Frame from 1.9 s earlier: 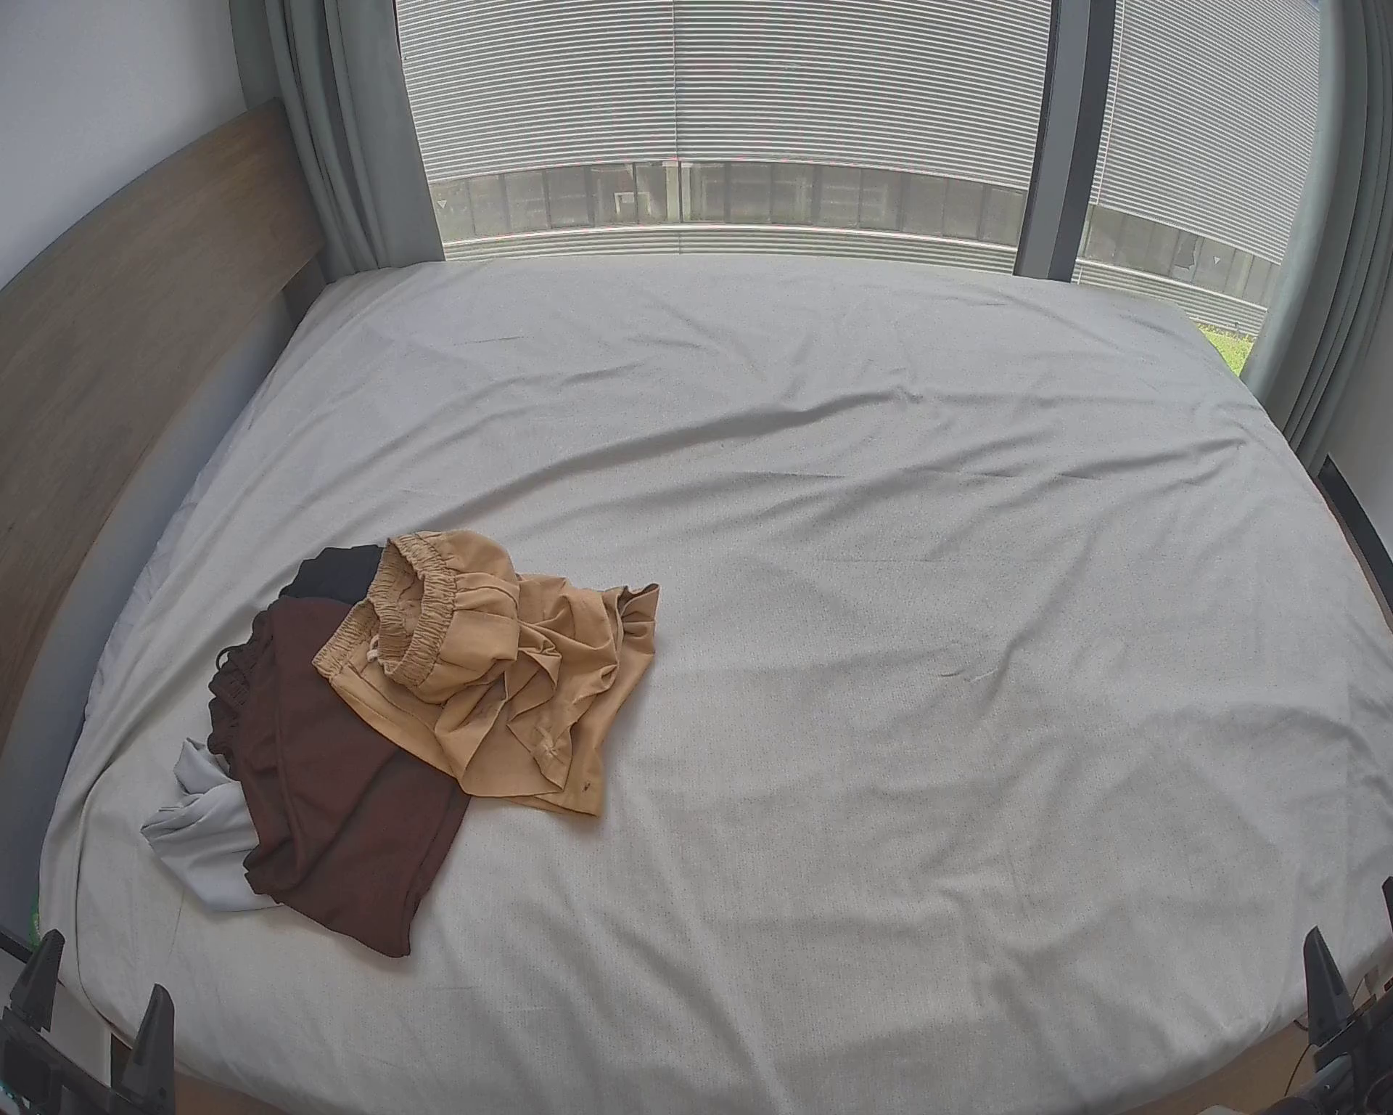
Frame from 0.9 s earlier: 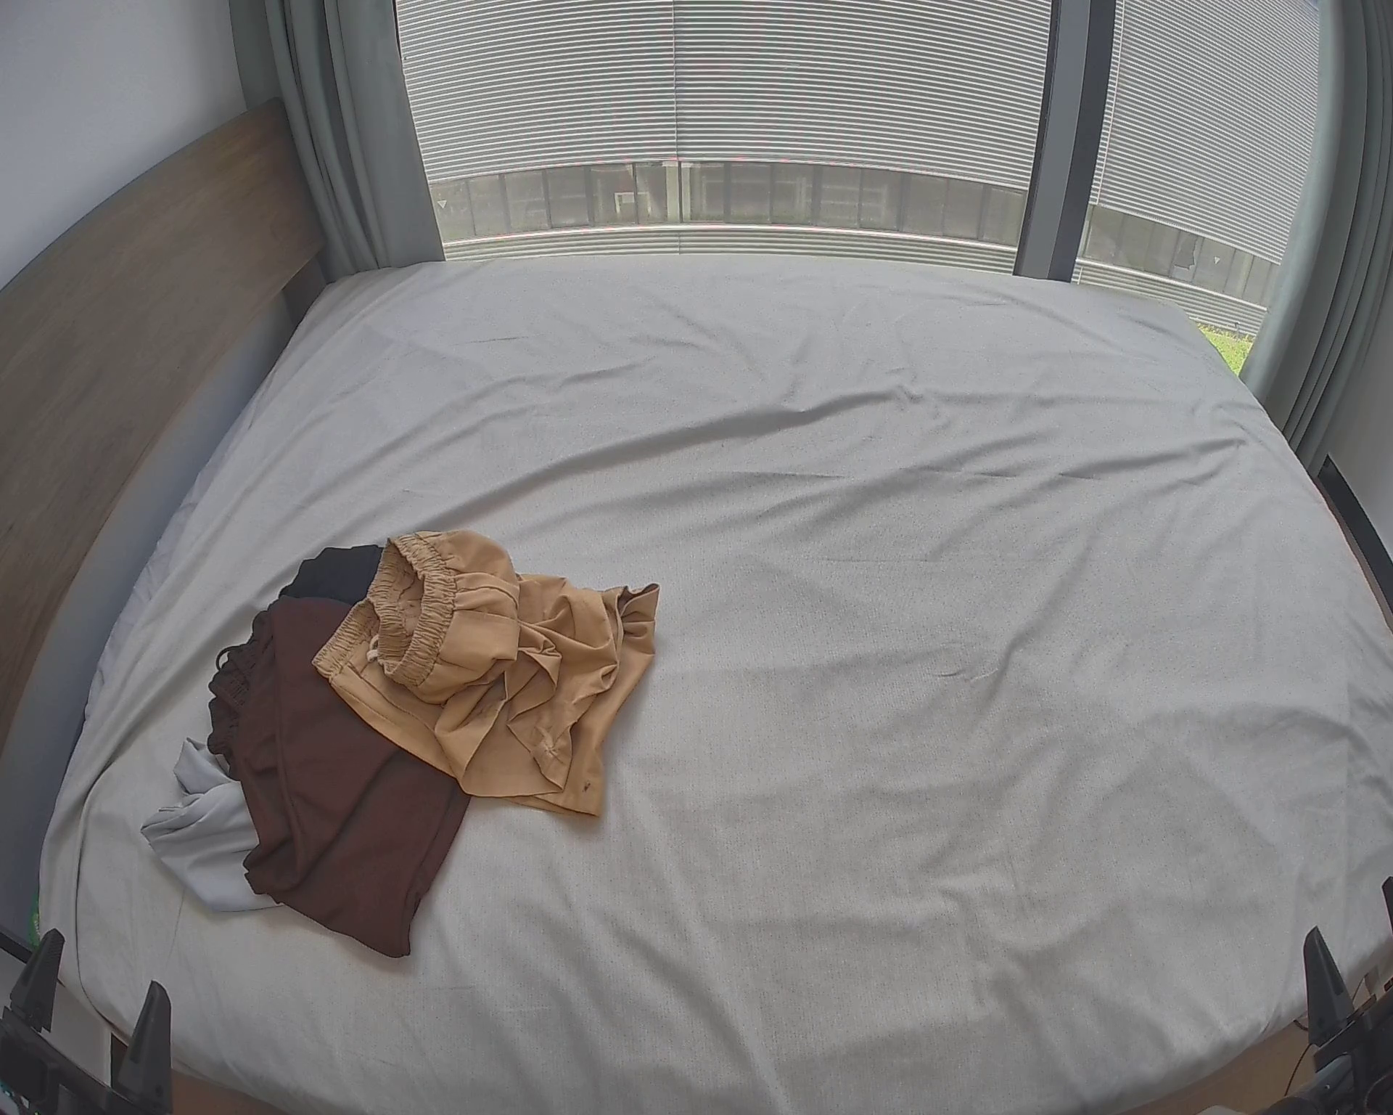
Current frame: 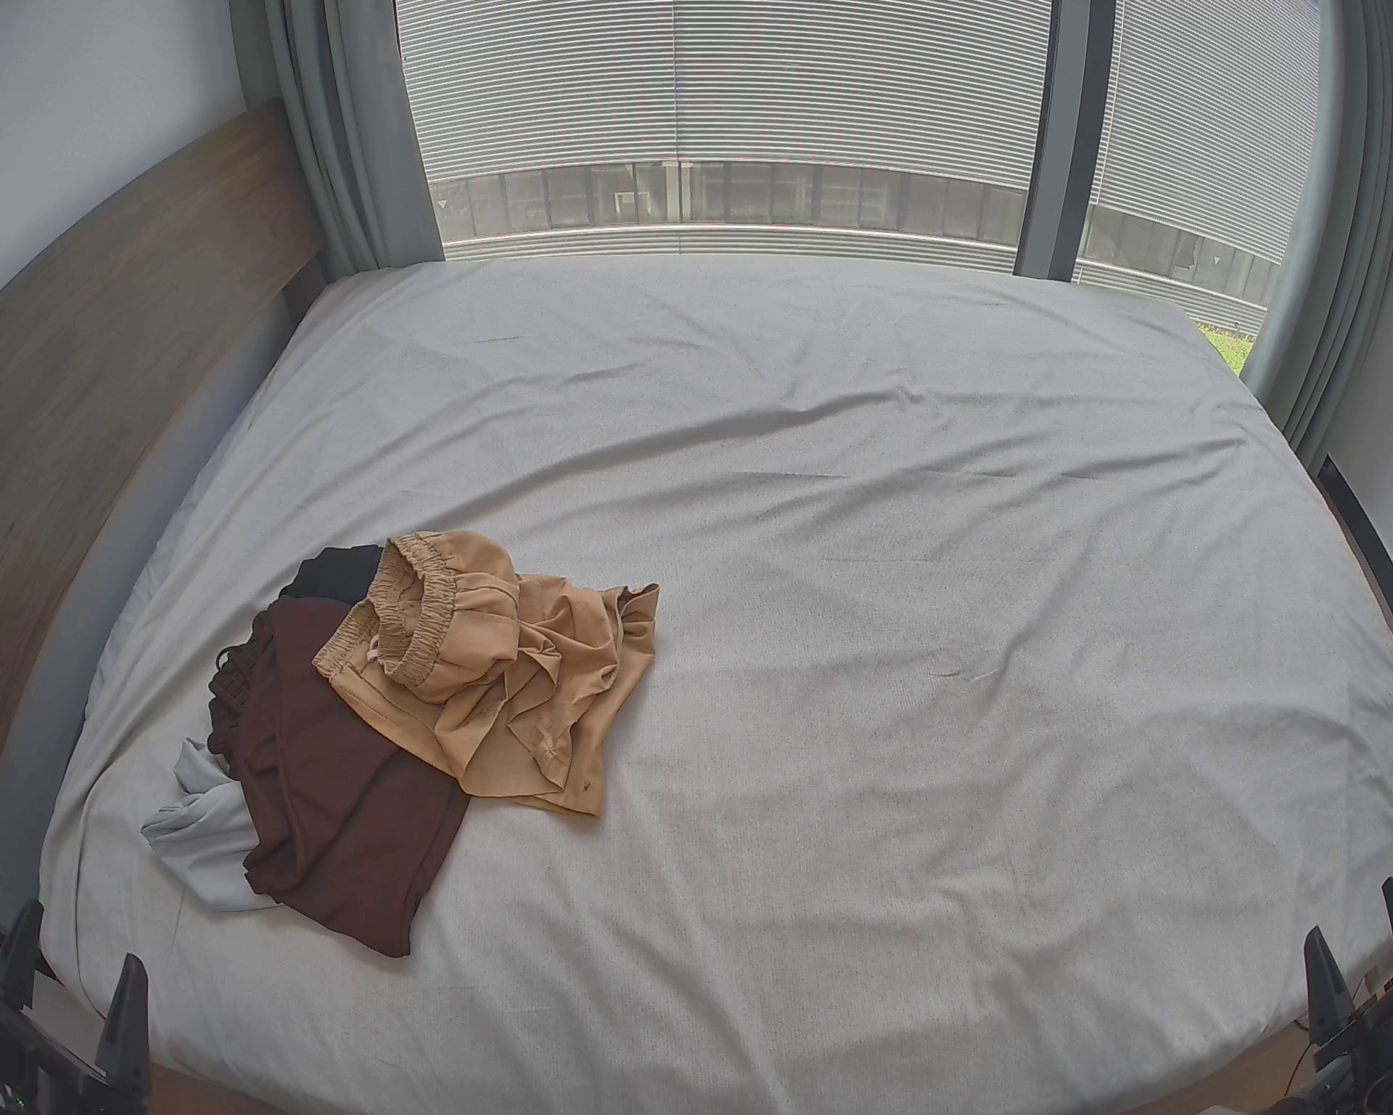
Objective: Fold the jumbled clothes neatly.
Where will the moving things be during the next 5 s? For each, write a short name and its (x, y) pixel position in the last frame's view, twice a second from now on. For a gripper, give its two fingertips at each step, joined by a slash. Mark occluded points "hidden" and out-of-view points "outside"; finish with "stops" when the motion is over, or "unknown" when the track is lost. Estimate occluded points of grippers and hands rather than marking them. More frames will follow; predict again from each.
robot's left gripper: (37, 900)/(130, 957) (12, 812)/(89, 870) (46, 638)/(107, 654) (176, 552)/(263, 541) (254, 582)/(350, 561) (302, 593)/(393, 565) (329, 595)/(414, 566) (373, 589)/(452, 563) (387, 597)/(462, 571) (412, 605)/(485, 581) (437, 604)/(494, 586)

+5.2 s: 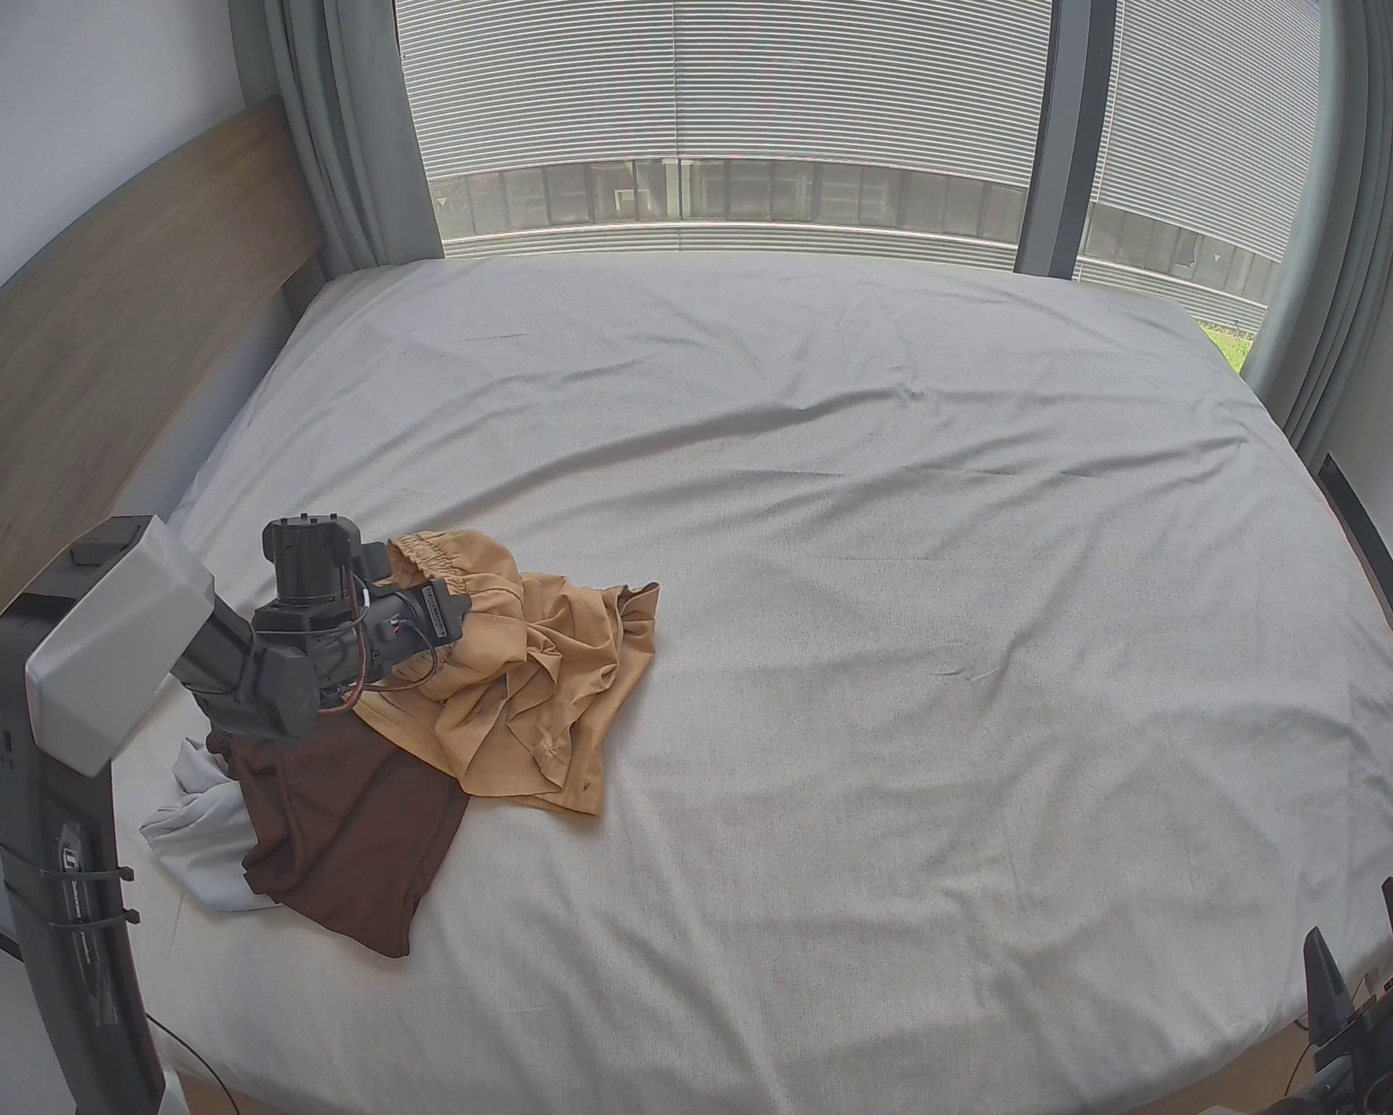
tan drawstring shorts: (496, 671) (497, 670) (501, 665) (500, 654) (507, 642) (540, 642) (597, 649) (676, 660) (732, 692) (771, 708) (840, 693)
robot's left gripper: (460, 600)/(468, 598) (461, 598)/(465, 596) (430, 563)/(432, 558) (425, 528)/(425, 522) (460, 465)/(460, 458) (507, 426)/(506, 419) (573, 443)/(572, 435) (680, 406)/(679, 396) (760, 417)/(760, 407) (872, 473)/(874, 463) (935, 378)/(934, 365)

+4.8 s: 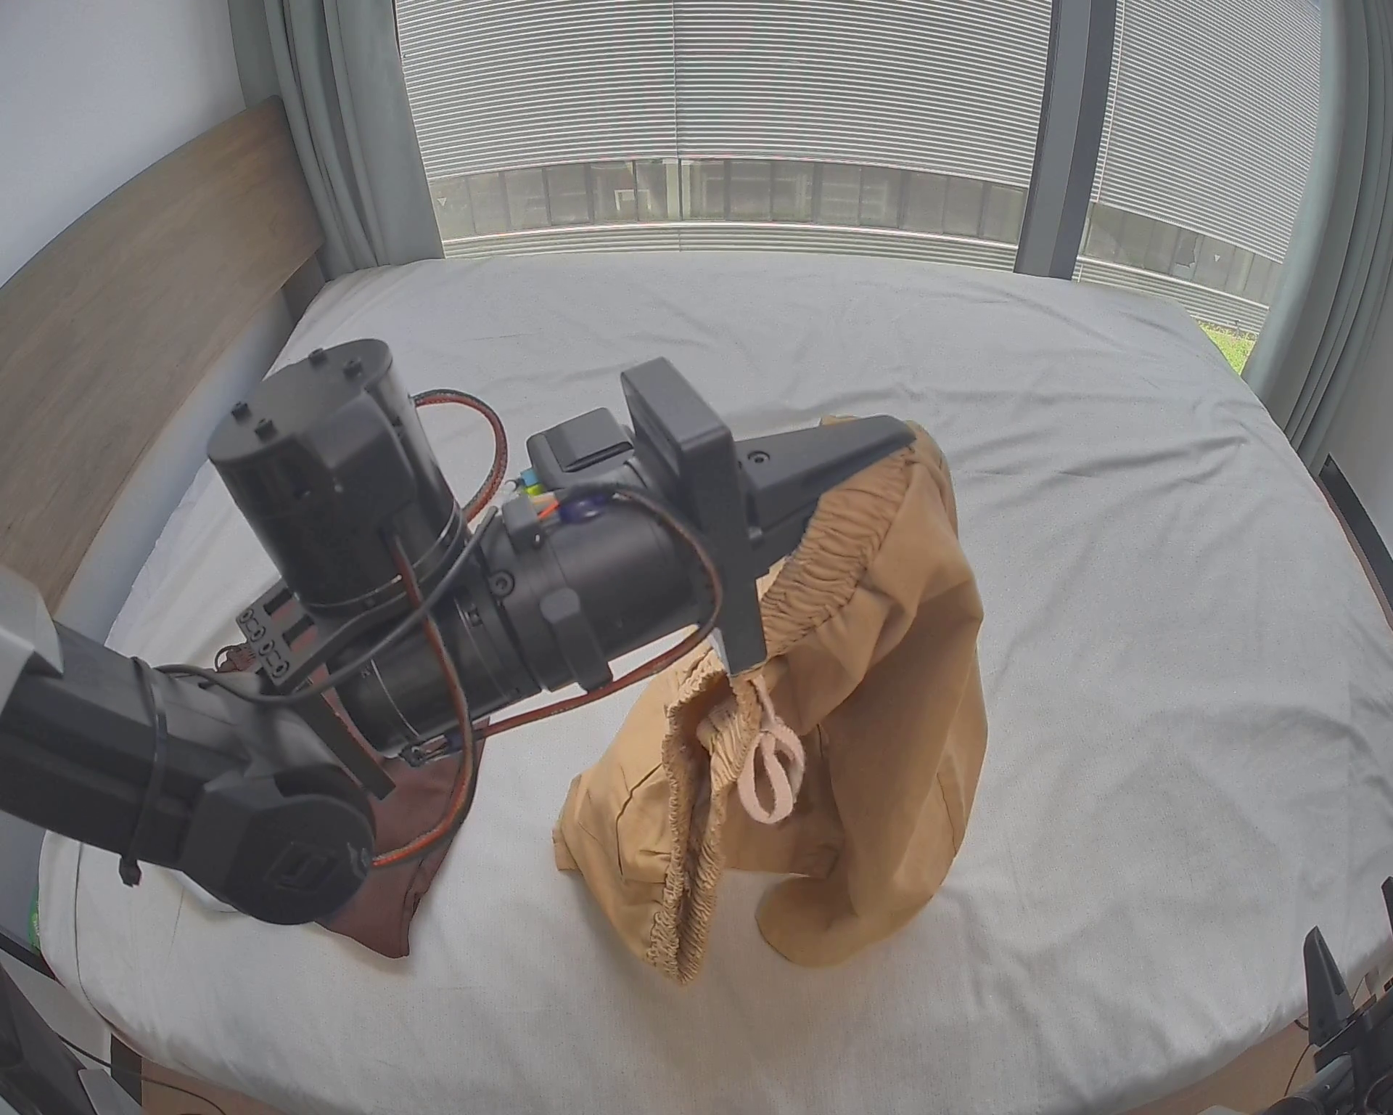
tan drawstring shorts: (797, 710) (905, 666) (897, 697) (818, 748) (740, 799) (716, 821) (701, 836) stops
robot's left gripper: (902, 438)/(903, 427) (976, 277)/(972, 261) (919, 370)/(916, 357) (719, 528)/(720, 521) (566, 613)/(567, 609) (483, 632)/(486, 629) (494, 661)/(496, 659) stops
robot's right gripper: (1319, 924)/(1390, 877) (1319, 924)/(1389, 877) (1319, 924)/(1390, 877) (1319, 924)/(1389, 878) (1319, 924)/(1389, 877) (1319, 924)/(1390, 878) (1319, 924)/(1389, 878) (1327, 915)/outside outside (1305, 546)/(1348, 543) (1136, 652)/(1196, 650)

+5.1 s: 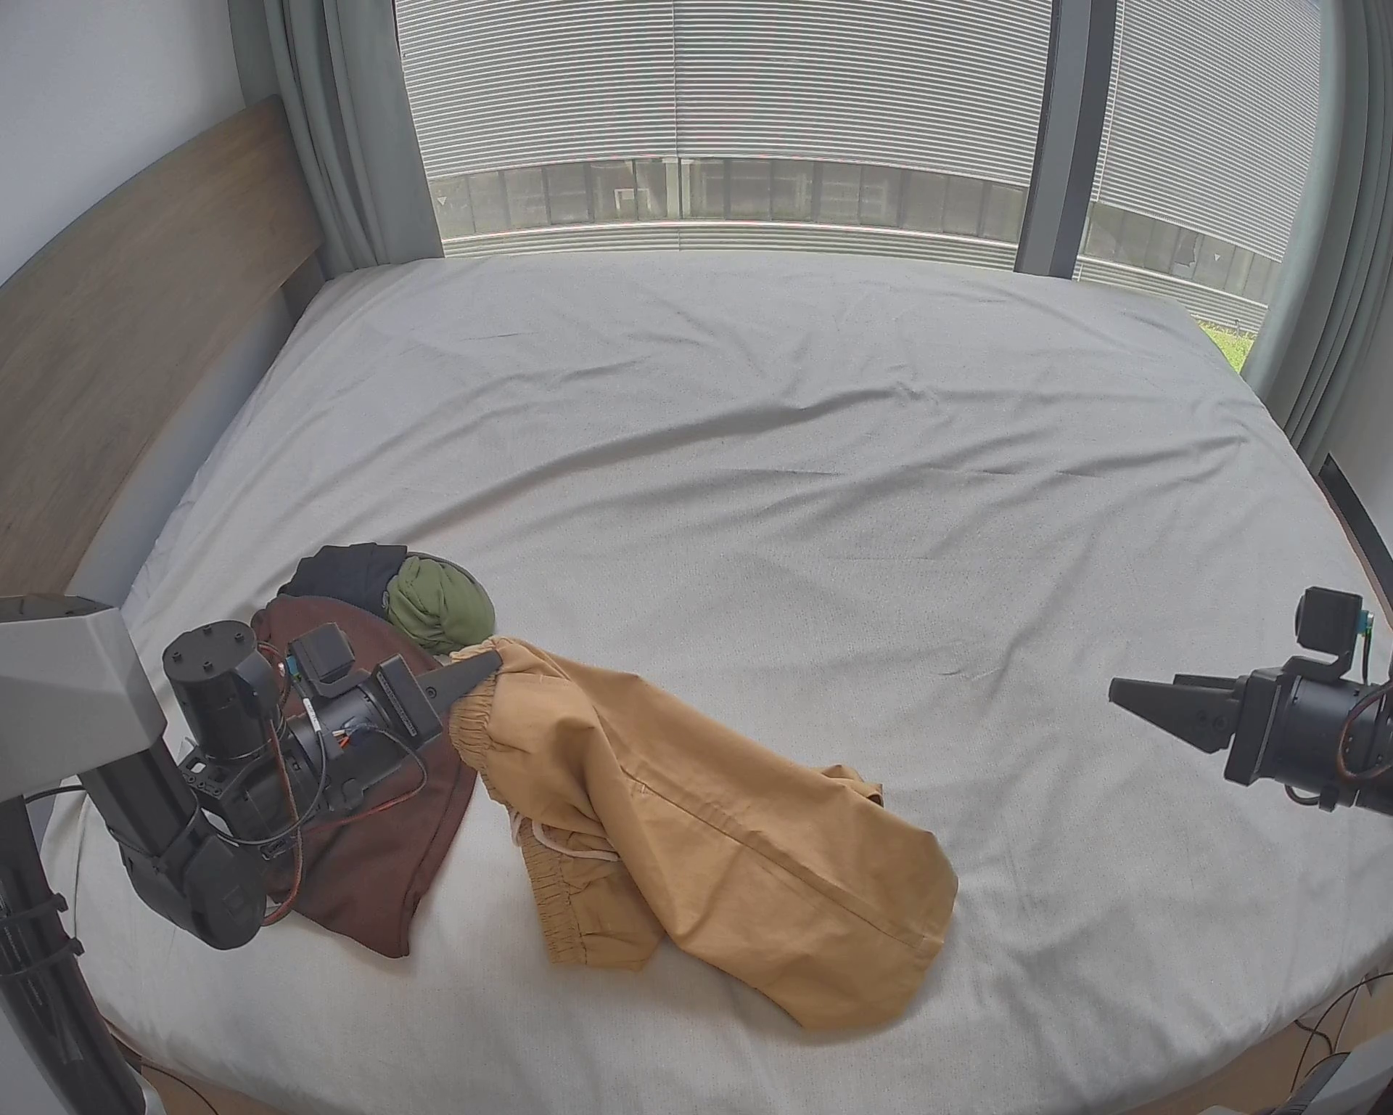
robot's right gripper: (1119, 675)/(1181, 671) (1046, 740)/(1116, 730) (976, 819)/(1045, 822) (930, 880)/(1000, 882) (896, 900)/(965, 907) (876, 927)/(945, 932) (850, 937)/(915, 942) (847, 943)/(908, 948) (841, 945)/(903, 951) (888, 931)/(891, 931) (951, 822)/(953, 822)

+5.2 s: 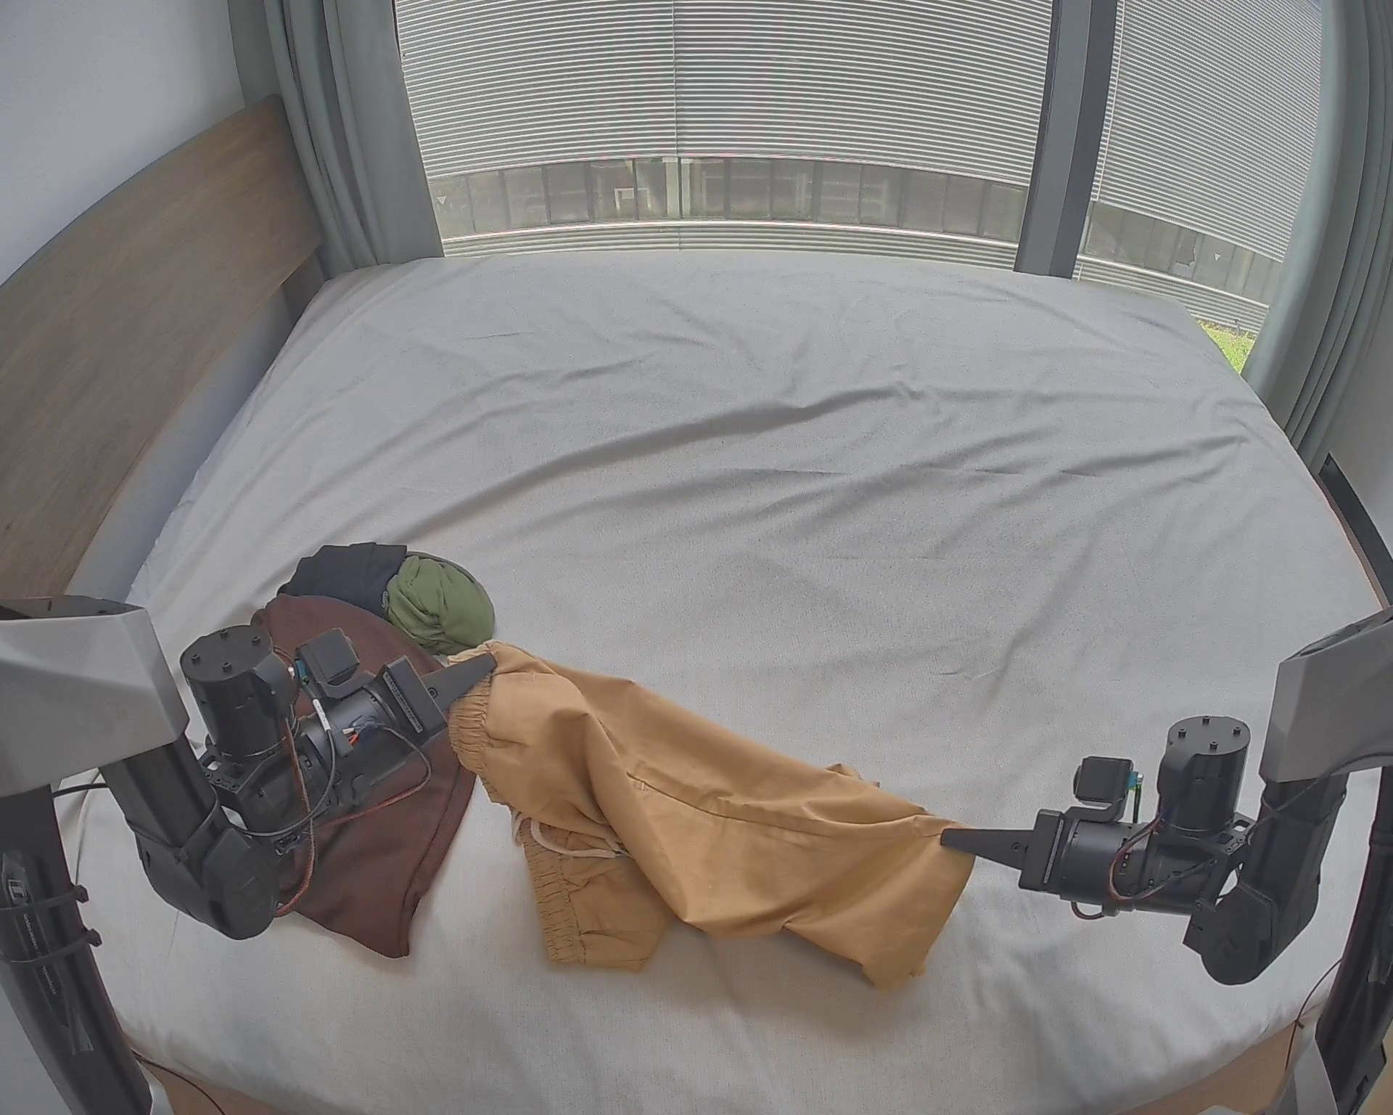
tan drawstring shorts: (696, 821) (699, 825) (699, 825) (699, 823) (700, 814) (709, 793) (720, 774) (728, 758) (734, 742) (738, 730) (742, 716)
robot's left gripper: (487, 661)/(489, 659) (487, 662)/(490, 660) (487, 662)/(490, 660) (487, 662)/(490, 660) (486, 657)/(489, 655) (478, 635)/(481, 633) (472, 626)/(474, 624) (462, 610)/(465, 608) (442, 594)/(445, 592) stops
robot's right gripper: (947, 829)/(949, 830) (905, 856)/(949, 863) (863, 886)/(913, 885) (860, 868)/(903, 867) (896, 864)/(898, 863) (934, 726)/(936, 727) (965, 671)/(967, 672) (989, 652)/(991, 652) (1034, 620)/(1036, 621) (1049, 601)/(1050, 602) (1065, 575)/(1067, 576)

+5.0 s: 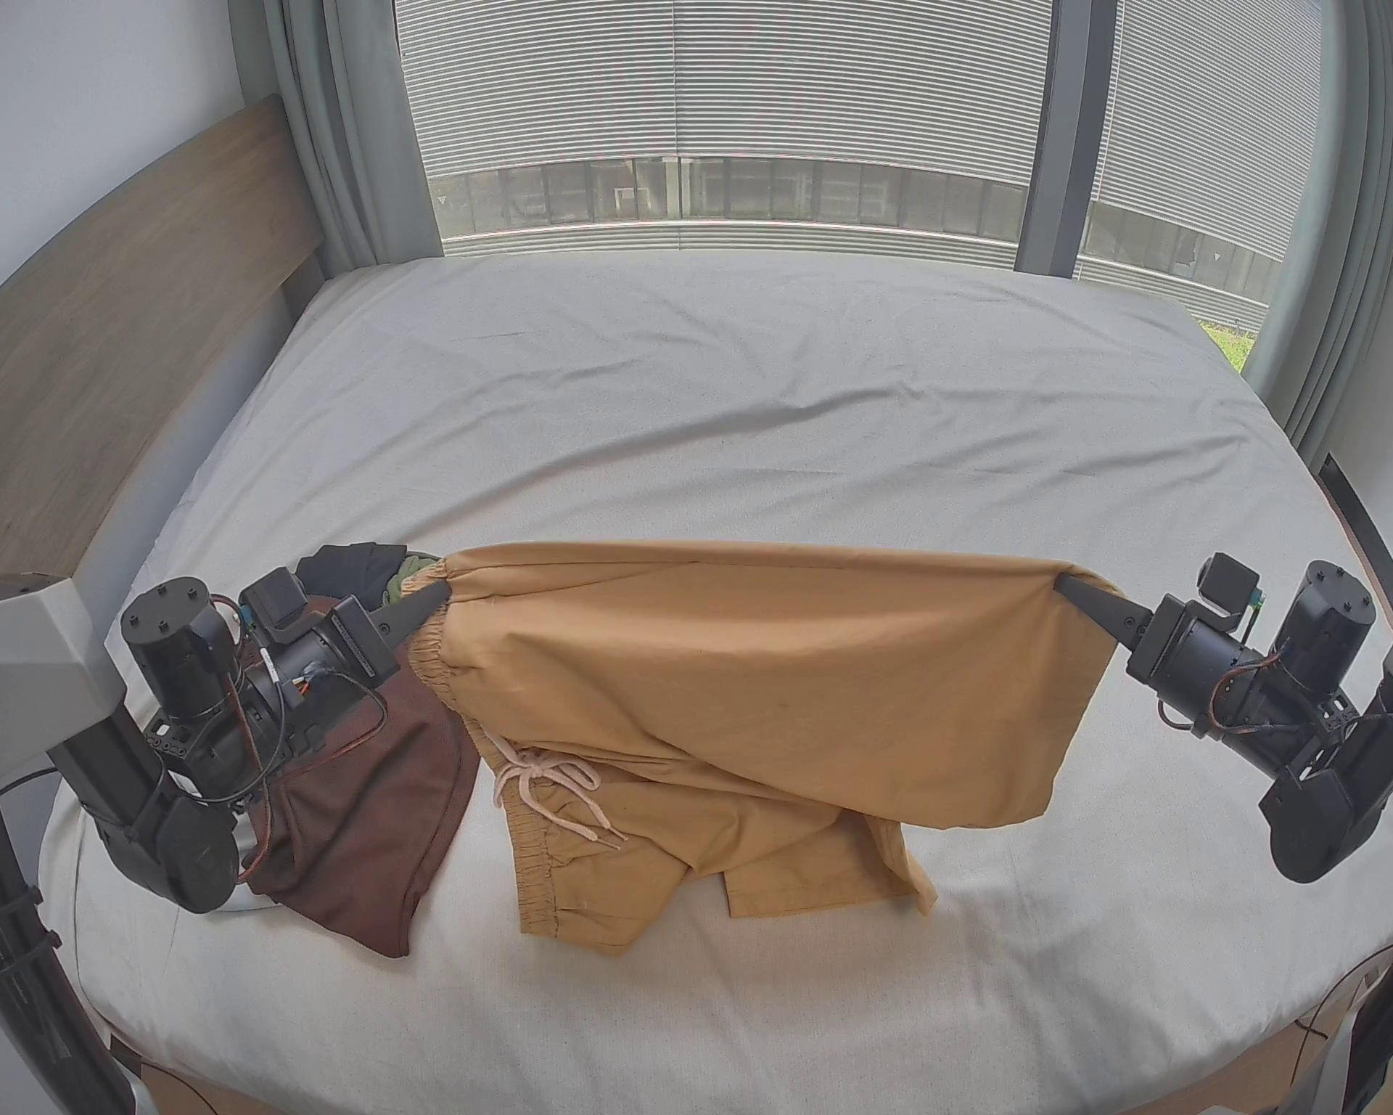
tan drawstring shorts: (742, 716) (736, 715) (731, 701) (726, 693) (725, 691) (728, 693) (730, 716) (731, 730) stops
robot's left gripper: (436, 588)/(439, 586) (431, 586)/(433, 584) (428, 558)/(431, 555) (446, 548)/(449, 545) (460, 534)/(463, 531) (471, 530)/(474, 527) (466, 543)/(491, 519) (455, 561)/(501, 515) (421, 671)/(485, 642) (420, 685)/(485, 658) (422, 687)/(487, 659)
robot's right gripper: (1065, 575)/(1067, 576) (1058, 590)/(1060, 591) (1031, 554)/(1032, 555) (1002, 545)/(1004, 547) (990, 531)/(992, 532) (981, 533)/(982, 534) (985, 522)/(996, 529) (988, 552)/(1023, 578) (982, 692)/(1027, 707) (938, 816)/(990, 822) (905, 847)/(958, 851)

